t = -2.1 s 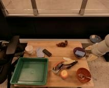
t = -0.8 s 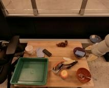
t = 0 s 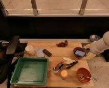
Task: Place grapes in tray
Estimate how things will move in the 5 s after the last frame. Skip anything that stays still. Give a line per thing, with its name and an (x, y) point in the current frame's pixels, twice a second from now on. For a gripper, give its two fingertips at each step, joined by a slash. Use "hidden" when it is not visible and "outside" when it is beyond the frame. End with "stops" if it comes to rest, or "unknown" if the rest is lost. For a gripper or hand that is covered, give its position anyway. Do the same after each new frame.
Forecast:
robot's right gripper: (86, 59)/(84, 48) (75, 55)/(73, 45) (68, 54)/(67, 44) (68, 53)/(66, 44) (65, 48)/(64, 40) (63, 48)/(62, 40) (62, 47)/(61, 39) (62, 47)/(61, 39) (62, 48)/(61, 41) (63, 48)/(62, 41) (63, 48)/(63, 41)

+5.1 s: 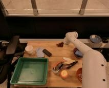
bunch of dark red grapes: (62, 44) (61, 44) (61, 45) (62, 46) (60, 44) (51, 44) (48, 44) (47, 44) (42, 49) (36, 57) (31, 64)
robot's right gripper: (63, 48)/(63, 41) (62, 46)/(62, 42) (63, 43)/(63, 43) (62, 43)/(62, 43) (60, 41)/(60, 40) (52, 40)/(52, 40) (49, 41)/(49, 40) (49, 41)/(49, 40) (43, 45)/(43, 45) (37, 53)/(37, 52) (33, 62)/(32, 61)

